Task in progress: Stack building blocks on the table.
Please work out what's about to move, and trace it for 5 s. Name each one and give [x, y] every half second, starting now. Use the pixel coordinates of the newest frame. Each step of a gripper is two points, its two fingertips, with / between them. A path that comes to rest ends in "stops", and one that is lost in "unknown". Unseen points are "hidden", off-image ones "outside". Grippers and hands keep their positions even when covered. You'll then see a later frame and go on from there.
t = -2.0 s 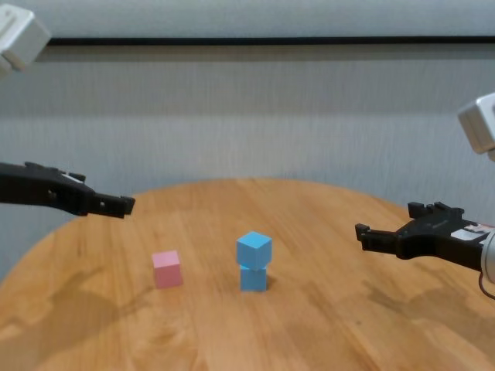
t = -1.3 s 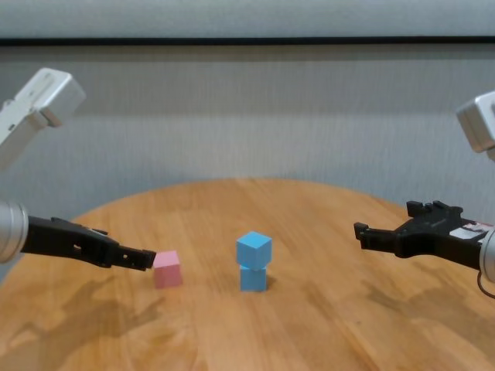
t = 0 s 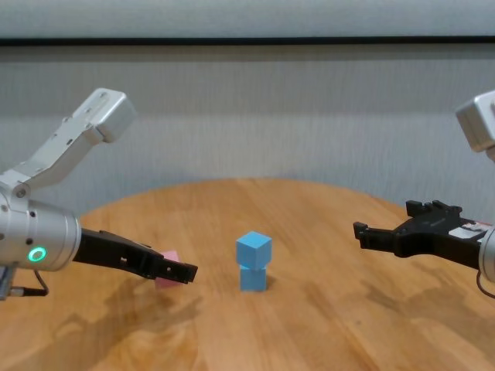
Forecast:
pink cube: [167, 270] [167, 270] [167, 270] [167, 270] [167, 270] [169, 270] [172, 271] [166, 250] [153, 214] [163, 197] [189, 194]
robot's left gripper: [146, 245]/[189, 264] [148, 248]/[191, 266] [151, 251]/[194, 269] [153, 252]/[196, 269] [156, 252]/[197, 270] [160, 254]/[196, 269] [166, 255]/[191, 266] [158, 246]/[181, 256] [144, 204]/[168, 214] [160, 174]/[183, 186] [188, 175]/[211, 189]

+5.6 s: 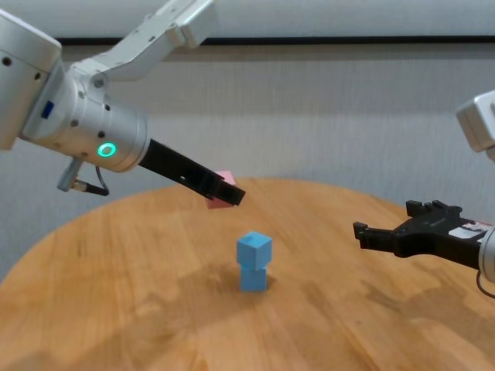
pink cube: [220, 190] [235, 200] [240, 208] [240, 210] [245, 209] [251, 214] [252, 219] [252, 224] stops
robot's left gripper: [215, 175]/[238, 189] [229, 183]/[253, 196] [234, 194]/[258, 205] [233, 195]/[258, 205] [239, 194]/[264, 205] [245, 199]/[270, 210] [246, 204]/[271, 215] [246, 208]/[271, 219] [246, 208]/[272, 219] [240, 205]/[275, 219] [236, 185]/[282, 201]

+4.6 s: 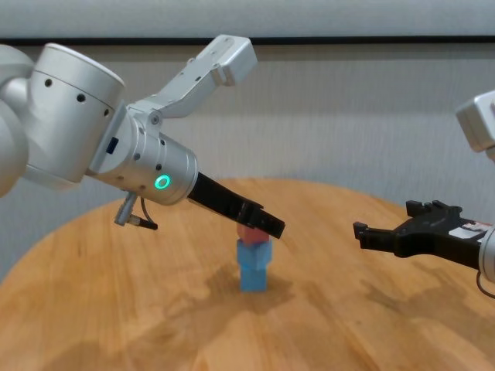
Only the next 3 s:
robot's left gripper: [239, 203]/[277, 218] [235, 179]/[281, 194] [220, 152]/[266, 168] [191, 155]/[236, 175] [165, 167]/[209, 190] [156, 170]/[200, 193] [159, 169]/[203, 192]

